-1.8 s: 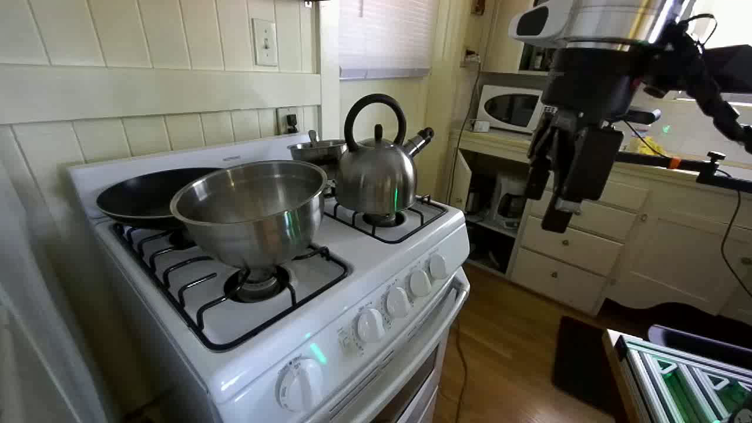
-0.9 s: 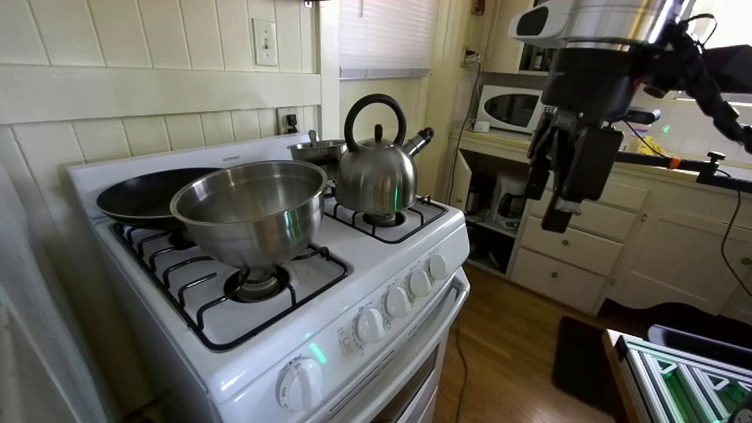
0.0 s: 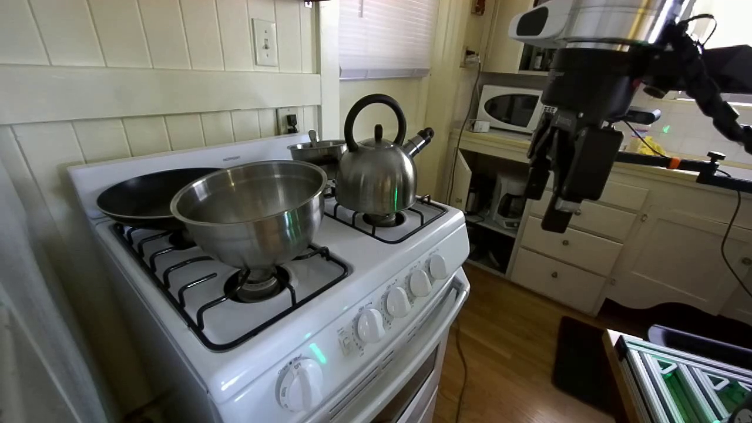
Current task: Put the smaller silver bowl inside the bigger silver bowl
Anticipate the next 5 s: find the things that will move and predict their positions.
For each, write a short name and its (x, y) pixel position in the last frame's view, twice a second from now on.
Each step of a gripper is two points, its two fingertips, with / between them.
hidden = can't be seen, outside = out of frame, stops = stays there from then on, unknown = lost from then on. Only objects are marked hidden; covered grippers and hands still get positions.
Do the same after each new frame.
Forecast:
gripper: (530, 200)/(550, 230) (518, 118)/(526, 140) (543, 23)/(554, 40) (540, 29)/(551, 48) (524, 5)/(536, 28) outside outside outside (360, 8)/(372, 24) (346, 46)/(358, 60) (339, 48)/(348, 63)

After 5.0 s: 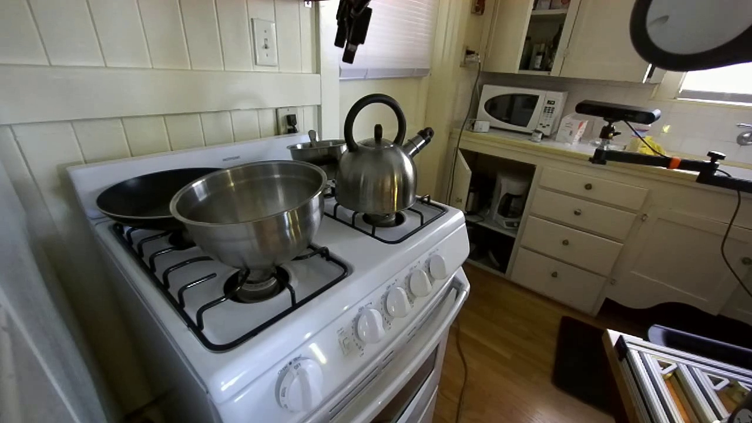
gripper: (339, 48)/(348, 63) (319, 71)/(321, 86) (323, 107)/(326, 116) (321, 103)/(318, 114) (335, 113)/(325, 128) (340, 126)/(332, 142) (334, 124)/(327, 141) (324, 128)/(317, 147) (328, 137)/(322, 154) (327, 148)/(325, 154) (325, 151)/(325, 153)

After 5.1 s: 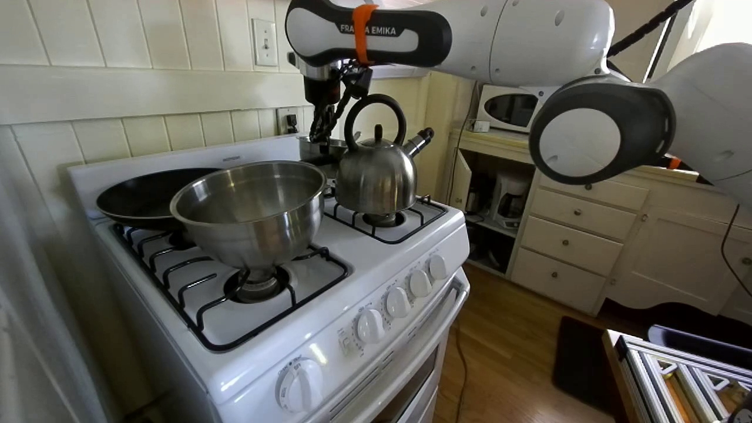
small silver bowl: (328, 157) (332, 142) (325, 114) (271, 94) (222, 67) (208, 60) (215, 68) (223, 76) (202, 70) (180, 64) (145, 35)
metal spoon: hidden hidden (343, 101) hidden hidden hidden hidden hidden hidden (174, 45) hidden
gripper: (326, 151)/(326, 152) (330, 134)/(329, 136) (321, 109)/(321, 112) (276, 93)/(276, 97) (222, 54)/(223, 58) (233, 53)/(234, 56) (243, 53)/(244, 56) (239, 60)/(241, 63) (228, 52)/(231, 55) (202, 47)/(205, 51) (164, 26)/(166, 30)

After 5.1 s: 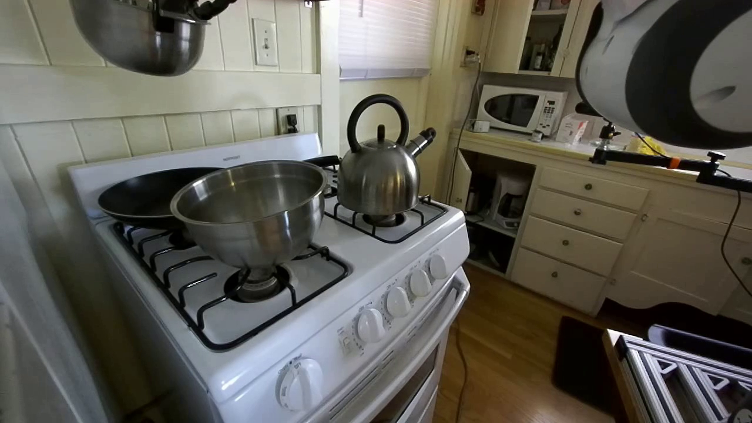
small silver bowl: (140, 31) (167, 38) (183, 56) (202, 110) (223, 129) (244, 132) (266, 134) (261, 154) (262, 183) (276, 207) (274, 213)
large silver bowl: (251, 214) (251, 214) (251, 214) (251, 214) (251, 214) (251, 214) (251, 214) (252, 214) (258, 212) (273, 210) (272, 210)
metal spoon: hidden hidden (226, 65) (245, 117) (265, 134) (285, 134) (305, 134) (299, 151) (299, 175) (312, 190) (306, 195)
gripper: (163, 24)/(165, 28) (177, 27)/(178, 31) (174, 36)/(172, 38) (161, 98)/(155, 100) (207, 98)/(200, 101) (241, 81)/(234, 83) (229, 109)/(223, 112) (226, 137)/(221, 140) (222, 171)/(217, 174) (247, 192)/(242, 195) (272, 186)/(245, 207)

